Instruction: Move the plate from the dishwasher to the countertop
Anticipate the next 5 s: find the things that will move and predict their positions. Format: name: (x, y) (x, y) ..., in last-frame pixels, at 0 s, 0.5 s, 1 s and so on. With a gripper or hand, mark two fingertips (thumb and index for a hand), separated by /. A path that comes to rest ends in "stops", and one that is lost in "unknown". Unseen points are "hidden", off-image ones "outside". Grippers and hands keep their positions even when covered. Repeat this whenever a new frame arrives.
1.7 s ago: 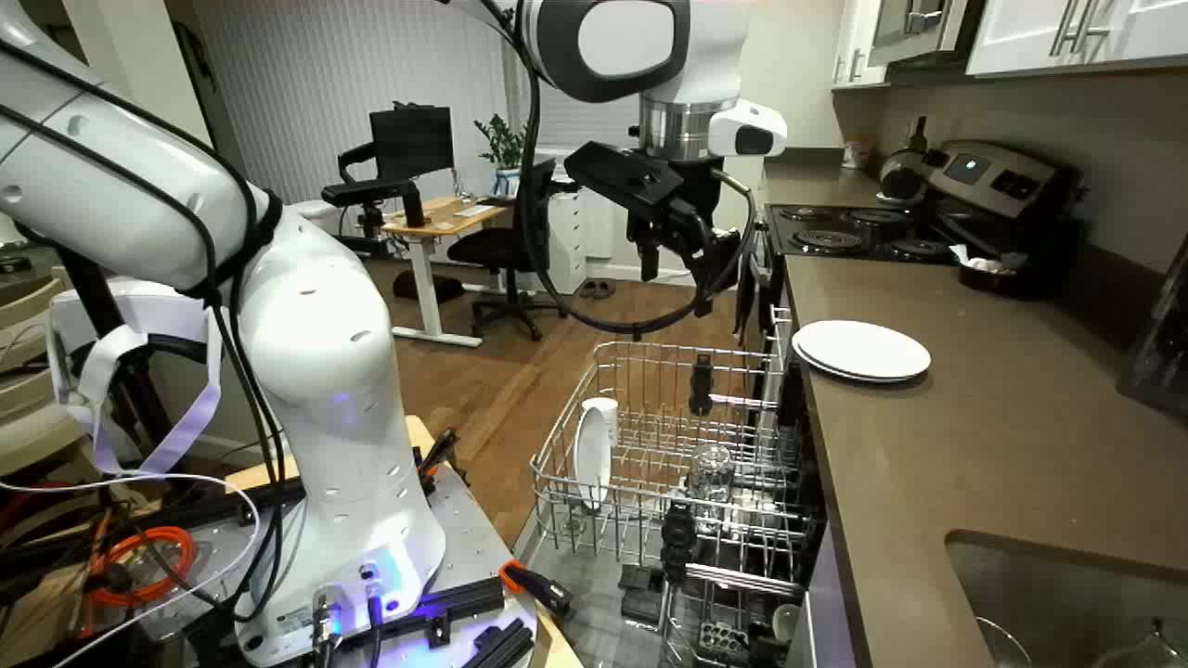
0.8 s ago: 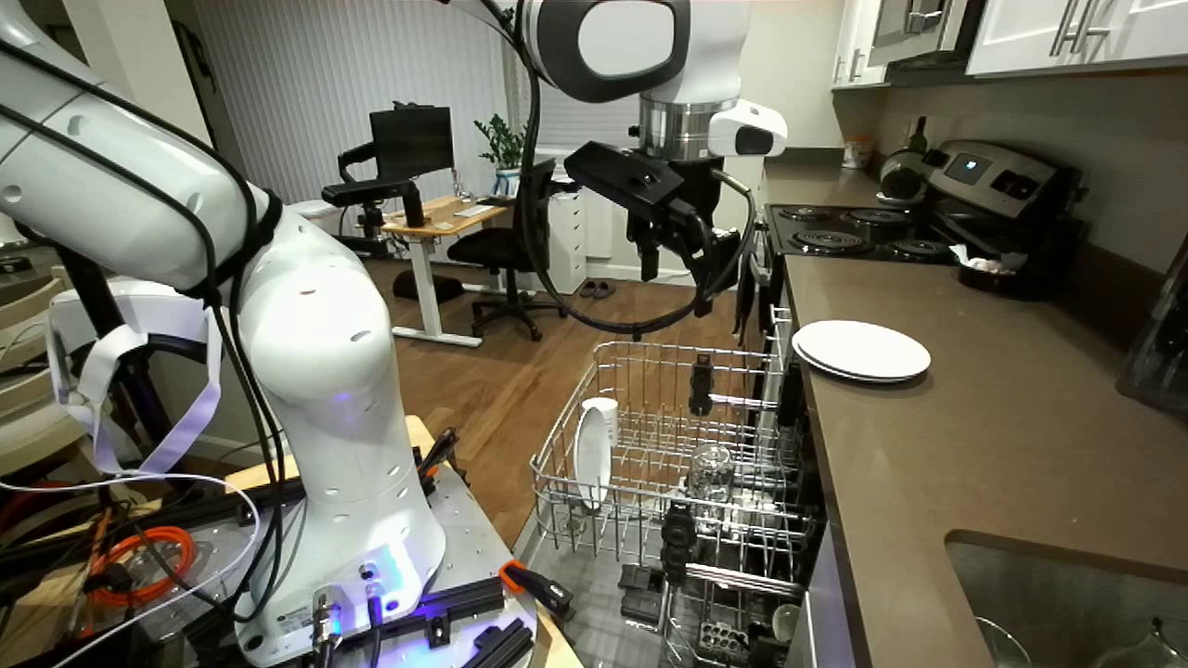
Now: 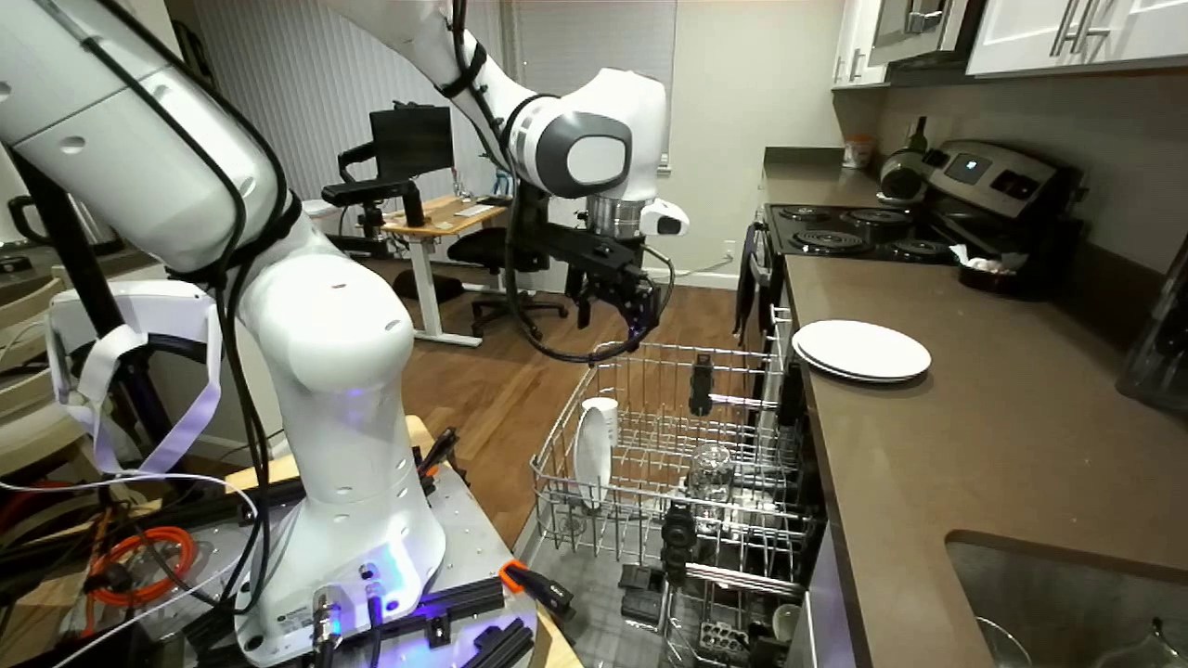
white plate: (592, 458) (592, 458) (592, 458) (592, 458) (592, 458) (592, 458) (592, 454) (593, 430) (597, 394) (613, 356) (656, 326)
gripper: (629, 351)/(584, 330) (605, 341)/(560, 333) (591, 385)/(547, 380) (608, 411)/(565, 410) (608, 426)/(569, 424) (588, 438)/(570, 436) (585, 437)/(578, 436) (589, 416)/(583, 414) (588, 374)/(582, 373) (598, 337)/(591, 337) (636, 312)/(629, 315)

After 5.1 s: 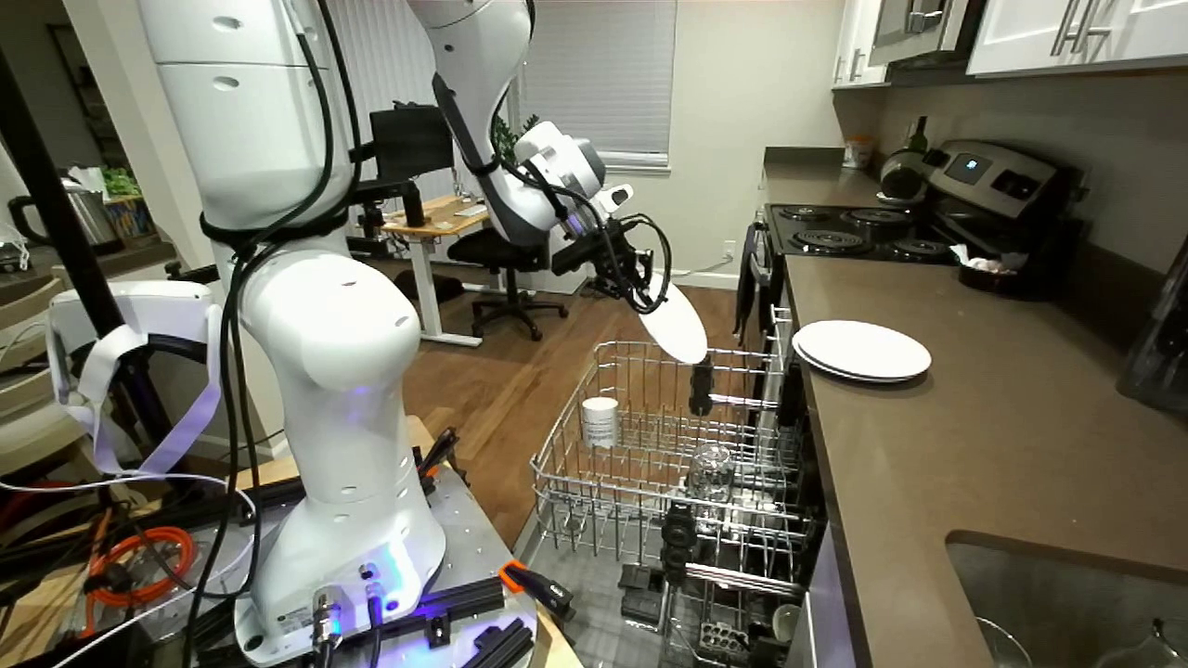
white plate: (670, 319) (719, 300) (745, 296) (771, 293) (797, 304) (823, 313) (845, 321) (858, 328) (863, 334) stops
human hand: outside (4, 143)/(11, 163) (25, 142)/(40, 162) (49, 141)/(70, 162) (70, 157)/(96, 176) (79, 167)/(107, 187) (82, 176)/(110, 198) (84, 185)/(112, 207) (82, 187)/(112, 210) (77, 181)/(107, 203) (71, 179)/(103, 199)
gripper: (650, 306)/(644, 309) (695, 290)/(690, 294) (724, 287)/(719, 292) (744, 285)/(739, 290) (769, 294)/(765, 299) (793, 305)/(788, 310) (816, 310)/(812, 315) (826, 320)/(821, 325) (833, 321)/(826, 328) (835, 319)/(817, 336) (838, 316)/(815, 336)

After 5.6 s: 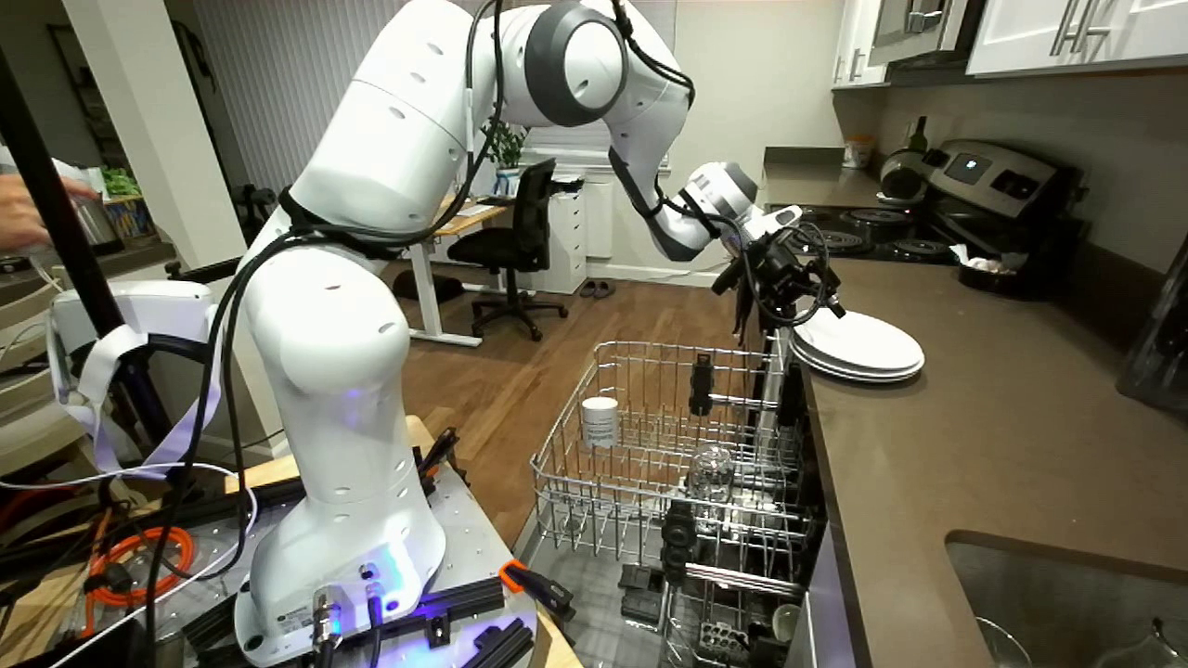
human hand: (65, 176)/(98, 195) (62, 171)/(95, 191) (61, 176)/(95, 199) (39, 150)/(79, 174) (37, 150)/(78, 174) (34, 147)/(75, 169) outside outside outside outside (4, 178)/(15, 186)
gripper: (842, 317)/(812, 337) (841, 314)/(804, 335) (845, 312)/(807, 335) (848, 311)/(809, 335) (848, 306)/(809, 329) (838, 309)/(799, 330) (836, 307)/(796, 327) (827, 309)/(786, 325) (820, 307)/(777, 320) (776, 308)/(733, 313) (729, 327)/(685, 321)

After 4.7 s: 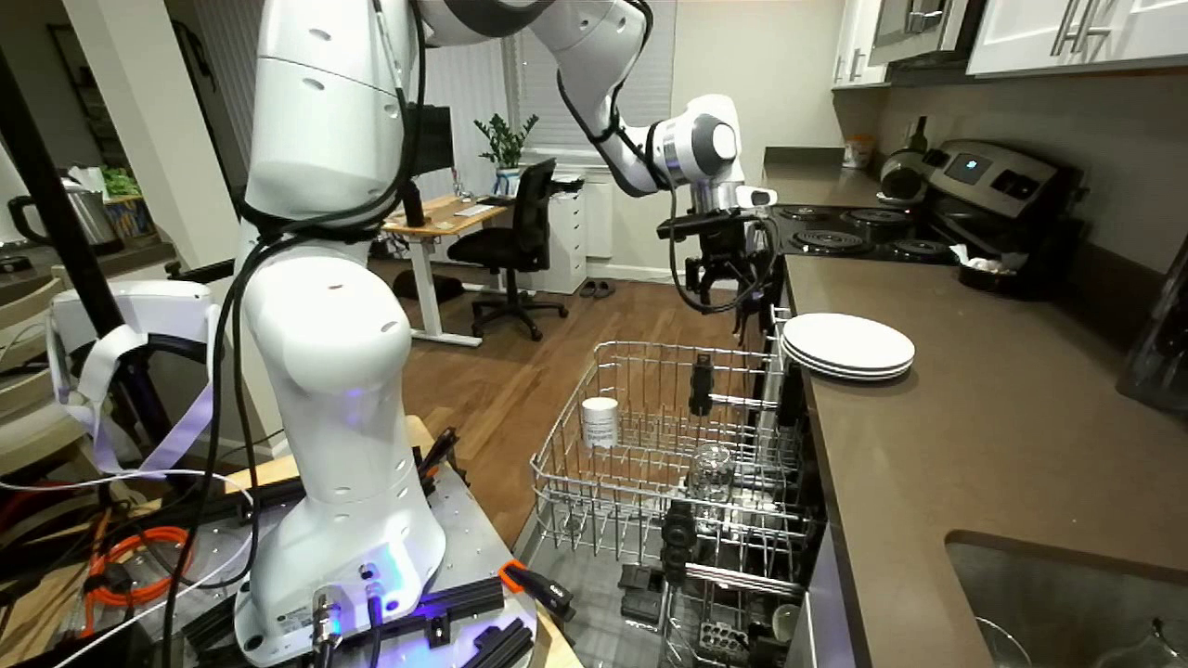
white plate: (848, 341) (848, 341) (848, 341) (848, 341) (854, 342) (859, 343) (866, 344) (877, 345) stops
stack of white plates: (846, 349) (846, 349) (846, 349) (846, 349) (851, 350) (856, 352) (862, 353) (872, 354) stops
human hand: outside (4, 178)/(15, 186) (23, 189)/(49, 198) (43, 200)/(85, 211) (42, 196)/(85, 208) (39, 192)/(82, 203) (33, 183)/(75, 194) (24, 174)/(64, 187) (22, 176)/(61, 188) (19, 176)/(54, 187) outside
gripper: (753, 314)/(709, 315) (728, 333)/(682, 326) (729, 347)/(684, 339) (747, 348)/(702, 342) (773, 348)/(726, 347) (782, 347)/(736, 351) (791, 346)/(746, 354) (803, 339)/(757, 349) (809, 338)/(763, 349) (805, 338)/(760, 348) (788, 341)/(743, 346)

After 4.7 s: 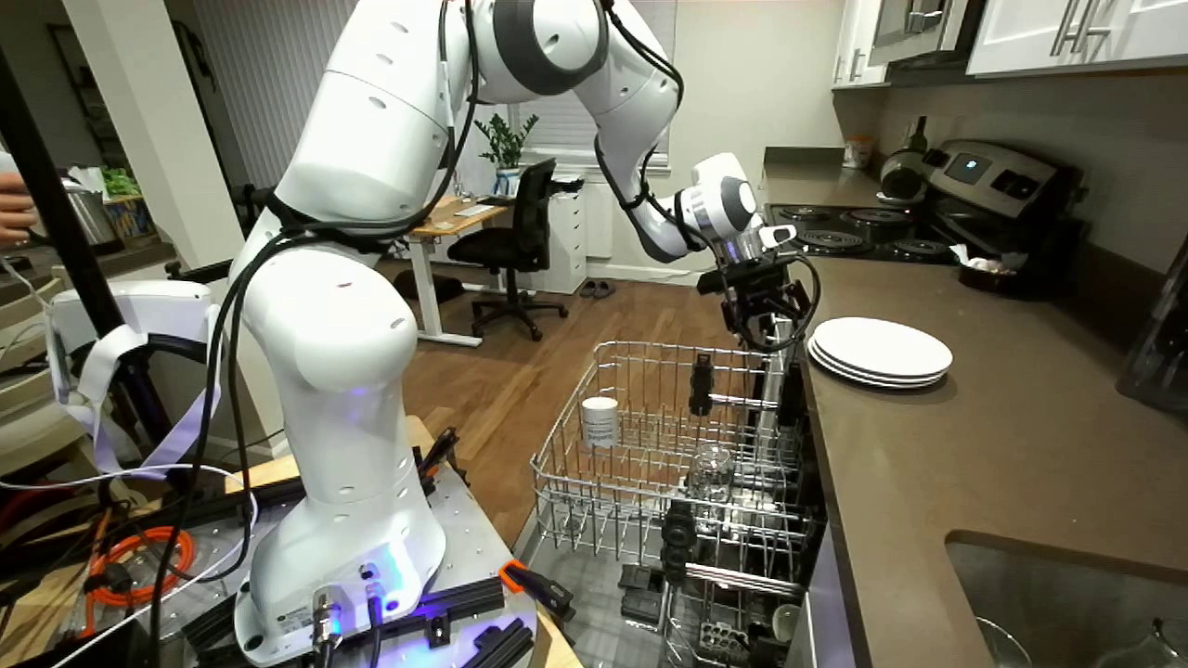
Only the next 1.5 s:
gripper: (800, 339)/(755, 348) (762, 346)/(718, 345) (713, 326)/(666, 318) (687, 307)/(639, 297)

